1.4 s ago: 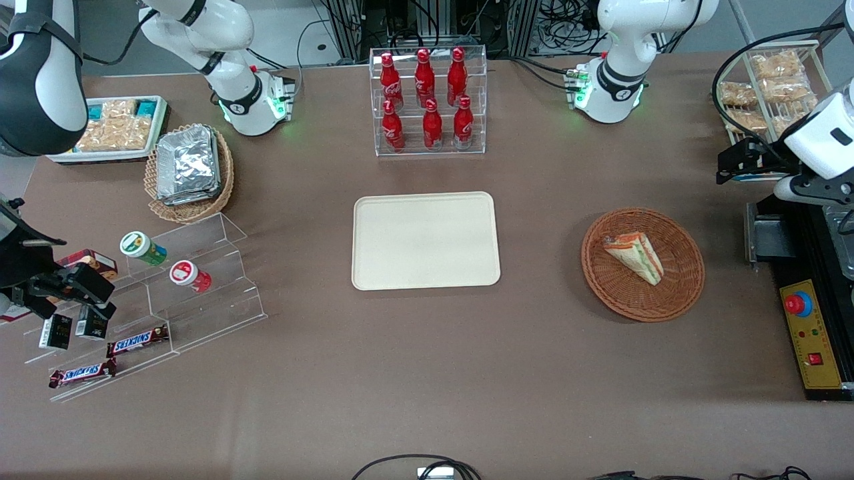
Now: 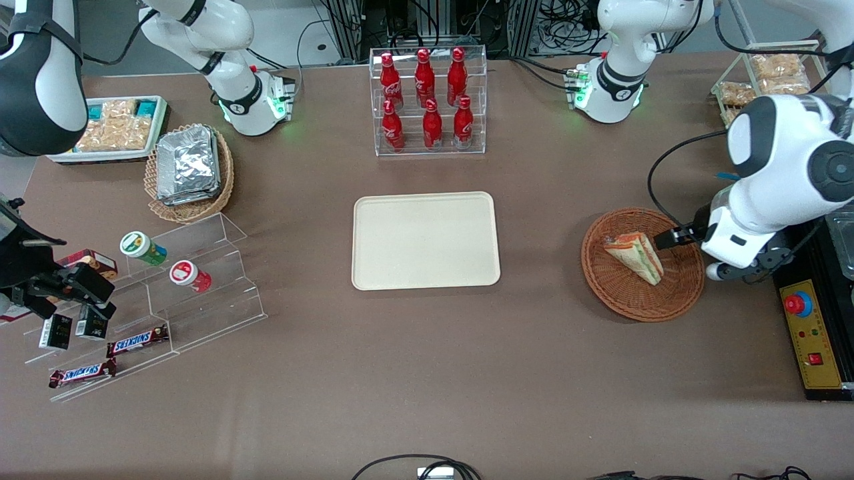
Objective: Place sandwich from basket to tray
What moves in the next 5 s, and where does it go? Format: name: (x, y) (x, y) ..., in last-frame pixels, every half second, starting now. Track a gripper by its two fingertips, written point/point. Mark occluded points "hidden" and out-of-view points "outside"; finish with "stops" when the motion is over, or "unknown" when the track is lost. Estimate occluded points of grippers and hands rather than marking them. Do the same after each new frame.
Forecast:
wrapped triangular sandwich: (636, 256) (636, 256) (636, 256) (636, 256) (636, 256) (629, 255) (607, 251) (584, 248) (530, 237) (490, 229) (476, 229)
gripper: (659, 246)/(700, 235) (636, 254)/(671, 238) (630, 257)/(663, 239) (620, 258)/(649, 240) (621, 257)/(642, 243) (632, 252)/(643, 245) (645, 241)/(654, 239) (589, 229)/(599, 228) (523, 216)/(531, 217) (487, 207)/(495, 210) (473, 213)/(479, 215)

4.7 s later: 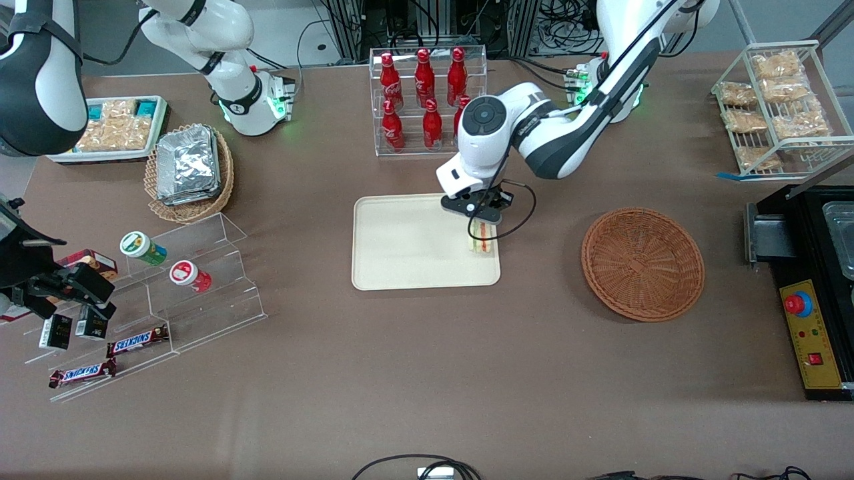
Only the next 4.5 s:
wrapped triangular sandwich: (480, 227) (473, 230) (467, 229) stops
gripper: (479, 208)/(487, 211) (469, 216)/(475, 217) (464, 215)/(470, 216) (460, 214)/(473, 217) (450, 214)/(482, 221) (453, 240)/(489, 241) (496, 277)/(535, 269) (567, 303)/(607, 285) (603, 310)/(643, 288) (644, 299)/(689, 279)

